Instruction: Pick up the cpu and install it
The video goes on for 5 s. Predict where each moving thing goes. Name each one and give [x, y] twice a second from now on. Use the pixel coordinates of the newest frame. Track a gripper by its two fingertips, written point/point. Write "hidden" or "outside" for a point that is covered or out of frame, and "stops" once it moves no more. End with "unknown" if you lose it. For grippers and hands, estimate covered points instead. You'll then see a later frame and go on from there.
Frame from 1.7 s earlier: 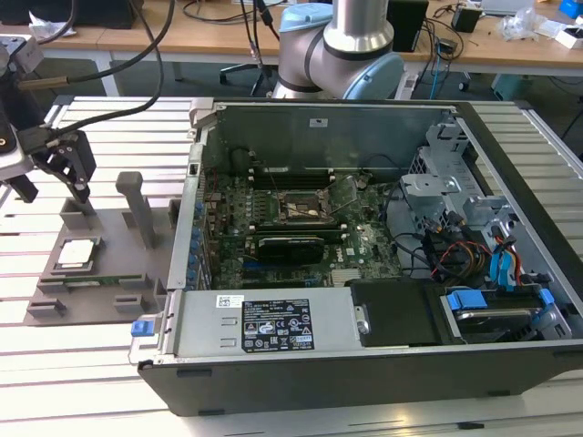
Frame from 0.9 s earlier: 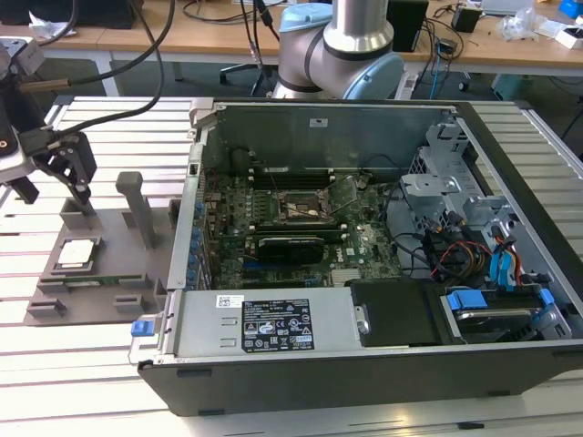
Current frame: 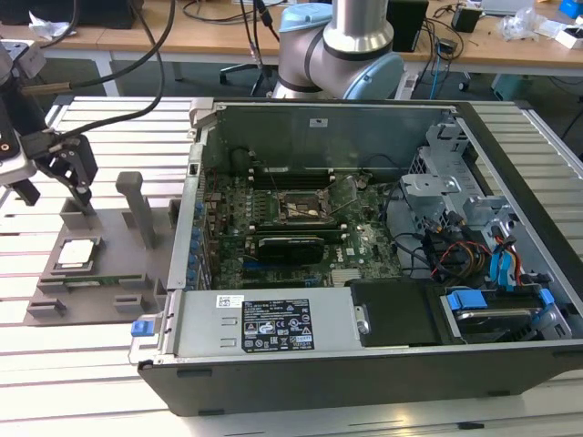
gripper: [86, 204]/[38, 203] [86, 205]/[39, 204] [89, 209]/[42, 208] [89, 211]/[43, 209] [90, 212]/[44, 211] [90, 215]/[44, 214] [89, 220]/[42, 220] [90, 223]/[44, 223] [91, 224]/[45, 224] stops

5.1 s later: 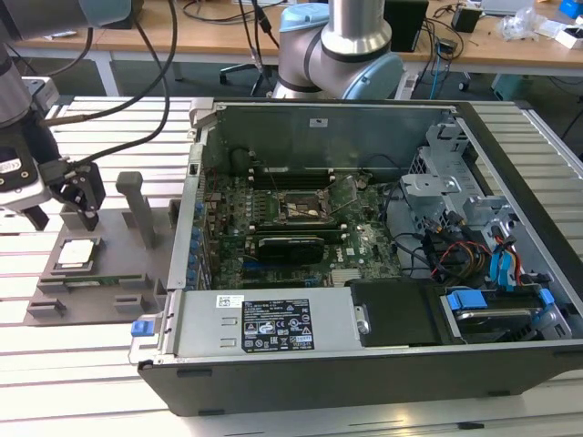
gripper: [93, 227]/[47, 227] [93, 228]/[48, 228] [94, 230]/[49, 230] [95, 232]/[50, 231] [96, 233]/[51, 233] [96, 234]/[52, 234] stops

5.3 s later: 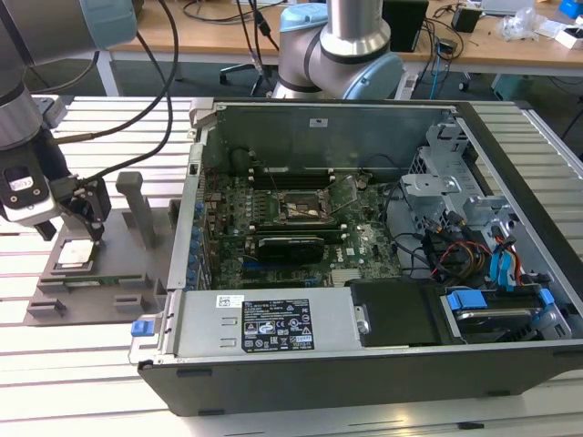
gripper: [99, 238]/[55, 237] [99, 238]/[55, 238] [99, 238]/[55, 238] [99, 238]/[55, 238] [99, 239]/[55, 238] [99, 240]/[56, 240] [100, 242]/[56, 243] [99, 244]/[55, 245] [100, 247]/[57, 249] [99, 249]/[56, 251] [100, 252]/[57, 253]

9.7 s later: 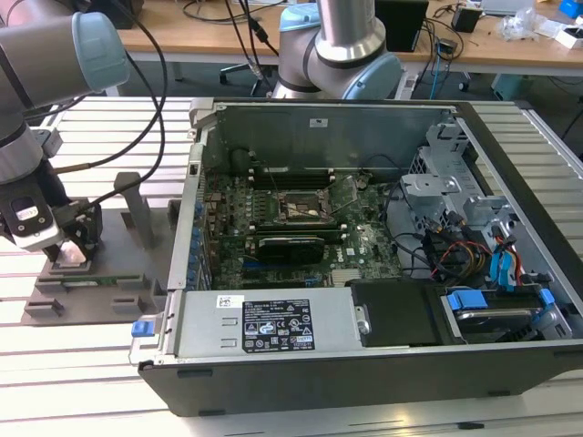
square silver CPU: [72, 252] [71, 251] [70, 249] [67, 246] [64, 243] [61, 239] [58, 234] [55, 230] [51, 226] [48, 222] [45, 217]
gripper: [91, 257]/[60, 259] [91, 257]/[60, 258] [89, 255]/[58, 256] [87, 251]/[56, 253] [85, 248]/[53, 249] [83, 244]/[50, 245] [80, 240]/[47, 241] [77, 235]/[44, 237] [74, 231]/[40, 232] [71, 226]/[37, 227] [68, 222]/[34, 223]

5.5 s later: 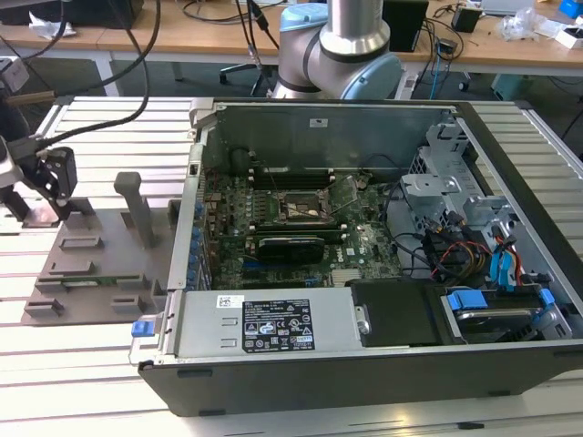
square silver CPU: [42, 213] [38, 208] [34, 203] [30, 198] [26, 193] [22, 188] [19, 182] [15, 177] [11, 171] [7, 165] [5, 161]
gripper: [66, 218]/[31, 219] [62, 212]/[26, 214] [60, 208]/[23, 210] [56, 203]/[19, 204] [52, 197]/[15, 198] [49, 192]/[11, 193] [46, 187]/[7, 189] [43, 182]/[3, 183] [40, 177]/outside [37, 172]/outside [33, 167]/outside

